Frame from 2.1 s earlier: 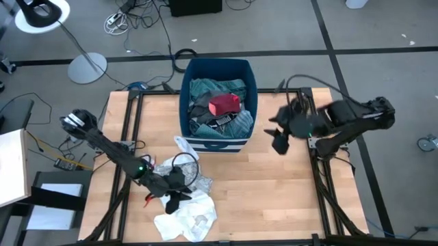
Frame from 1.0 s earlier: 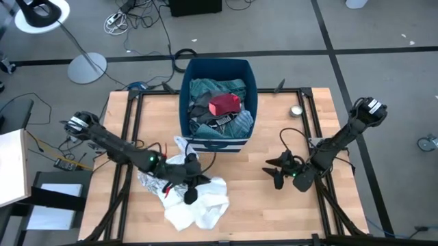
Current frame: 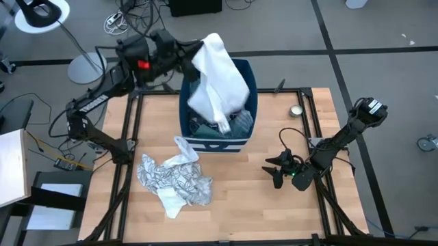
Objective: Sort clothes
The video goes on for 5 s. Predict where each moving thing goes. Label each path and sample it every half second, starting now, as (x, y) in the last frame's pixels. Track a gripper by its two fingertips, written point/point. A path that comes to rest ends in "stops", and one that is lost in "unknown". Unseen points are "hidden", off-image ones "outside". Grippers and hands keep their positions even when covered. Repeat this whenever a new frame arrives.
white garment: (218, 83) (209, 96) (209, 97) (210, 96) (210, 96) (211, 96) (211, 96) (211, 96) (211, 96) (211, 96) hidden
grey leaf-patterned cloth: (174, 180) (174, 180) (174, 180) (174, 180) (174, 180) (174, 180) (176, 180) (180, 180) (200, 165) (219, 139) (219, 104)
flat white sock: (170, 198) (170, 198) (170, 198) (170, 198) (170, 198) (170, 198) (170, 198) (170, 198) (185, 194) (202, 186) (204, 183)
robot's left gripper: (202, 42)/(202, 42) (225, 89)/(226, 91) (224, 104)/(227, 108) (217, 90)/(220, 95) (192, 133)/(195, 140) (181, 171)/(182, 177) (182, 179)/(184, 186) (187, 179)/(187, 179) (202, 154)/(202, 154) (206, 81)/(206, 81) (213, 5)/(213, 5)

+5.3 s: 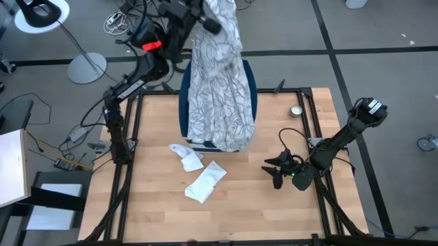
grey leaf-patterned cloth: (219, 83) (209, 71) (215, 87) (215, 94) stops
white sock: (188, 157) (188, 157) (188, 157) (188, 157) (188, 158) (188, 158) (188, 158) (188, 158) (189, 159) (197, 161) (208, 139)
robot's left gripper: outside outside (221, 58)/(221, 58) (220, 91)/(220, 92) (215, 87)/(217, 91) (201, 75)/(204, 80) (177, 123)/(179, 130) (180, 152)/(182, 157) (184, 153)/(186, 159) (196, 168)/(196, 168) (214, 167)/(214, 167)
robot's right gripper: (262, 168)/(264, 162) (261, 164)/(264, 158) (257, 159)/(260, 153) (255, 161)/(258, 154) (255, 161)/(258, 155) (255, 161)/(258, 155) (253, 162)/(256, 155) stops

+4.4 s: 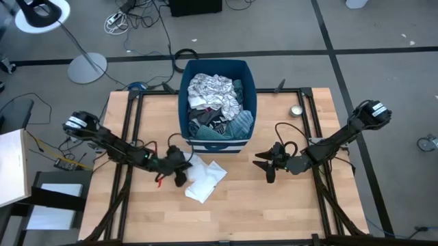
white sock: (194, 166) (206, 143) (217, 120) (216, 112) (208, 112) stops
flat white sock: (205, 182) (207, 184) (209, 186) (209, 187) (209, 187) (209, 187) (209, 186) (206, 171) (204, 136) (205, 105) (209, 106)
robot's left gripper: (192, 165)/(192, 165) (210, 172)/(210, 172) (220, 116)/(220, 116) (210, 103)/(212, 107) (203, 127)/(204, 133) (183, 145)/(183, 151) (181, 155)/(182, 161) (178, 151)/(179, 156) (177, 149)/(178, 154) (181, 143)/(182, 148) (179, 138)/(180, 142)
robot's right gripper: (253, 162)/(255, 156) (252, 163)/(254, 156) (252, 163)/(254, 156) (252, 163)/(254, 157) (247, 173)/(247, 164) (217, 189)/(218, 180) (211, 191)/(212, 186) (215, 181)/(215, 181) (209, 129)/(209, 129) (213, 101)/(215, 98) (216, 104)/(219, 97)

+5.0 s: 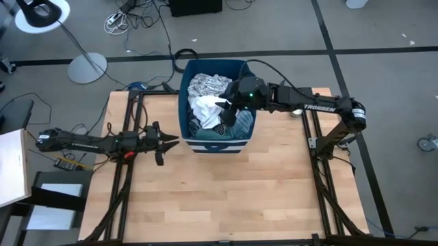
robot's left gripper: (179, 138)/(180, 142) (171, 136)/(172, 140) stops
robot's right gripper: (216, 104)/(219, 97) (217, 107)/(220, 101) (232, 108)/(235, 101) (256, 119)/(258, 113) (263, 131)/(264, 125) (267, 141)/(267, 136) (271, 141)/(271, 135) (273, 140)/(272, 134) (276, 122)/(278, 118) stops

